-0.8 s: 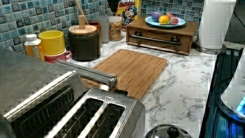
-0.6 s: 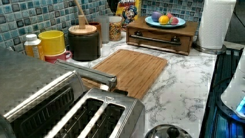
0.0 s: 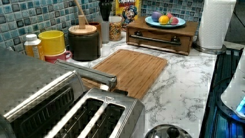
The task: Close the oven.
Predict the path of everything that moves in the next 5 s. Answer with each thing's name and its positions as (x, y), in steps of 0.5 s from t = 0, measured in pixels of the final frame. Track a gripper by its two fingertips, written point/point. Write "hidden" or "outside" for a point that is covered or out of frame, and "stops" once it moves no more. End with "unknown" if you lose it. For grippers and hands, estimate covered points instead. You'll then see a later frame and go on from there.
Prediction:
black robot gripper: (105, 21)/(107, 21) (98, 34)/(100, 34) (99, 42)/(102, 43) (100, 53)/(102, 53) (93, 66)/(95, 67) (94, 69)/(96, 70) (92, 71)/(95, 71) (89, 71)/(92, 72) (90, 72)/(92, 73) (90, 72)/(92, 73) (90, 69)/(92, 70)

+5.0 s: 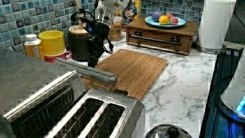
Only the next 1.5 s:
glass toaster oven door with metal handle: (81, 77) (79, 74) (78, 73) (75, 71)
black robot gripper: (90, 69)/(92, 70) (86, 65)/(89, 65) (85, 62)/(88, 63) (78, 58)/(81, 59)

